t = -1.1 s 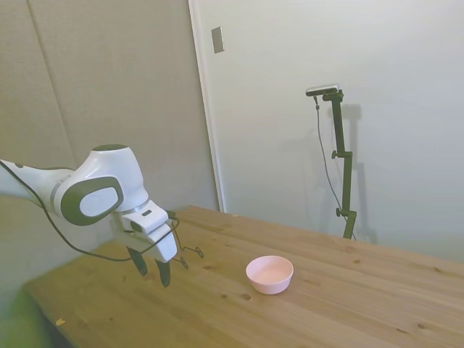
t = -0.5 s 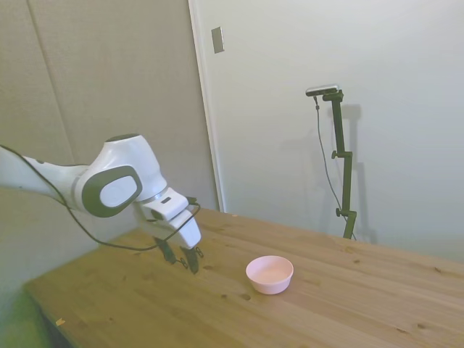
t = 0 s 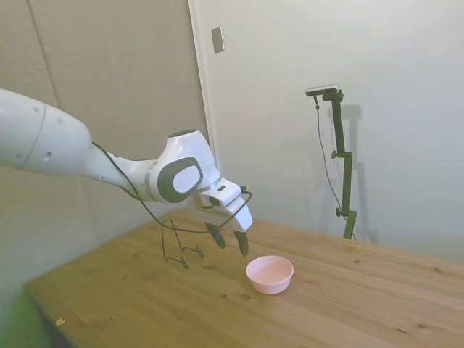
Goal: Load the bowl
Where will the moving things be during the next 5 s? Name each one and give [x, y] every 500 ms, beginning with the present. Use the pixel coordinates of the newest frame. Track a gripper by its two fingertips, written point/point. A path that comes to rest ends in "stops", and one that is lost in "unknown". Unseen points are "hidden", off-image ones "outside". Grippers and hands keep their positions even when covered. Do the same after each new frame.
pink bowl: [270, 275] [270, 275] [271, 275] [272, 276] [274, 279] [256, 258] [200, 223] [183, 224] [180, 227] [180, 232] [179, 235]
robot gripper: [223, 249]/[245, 256] [243, 262]/[264, 271] [247, 266]/[264, 274] [252, 270]/[264, 278] [257, 274]/[260, 277] [241, 248]/[244, 251] [185, 213]/[188, 215] [167, 214]/[170, 216] [165, 215]/[168, 217] [166, 220]/[169, 222] [166, 223]/[169, 225]

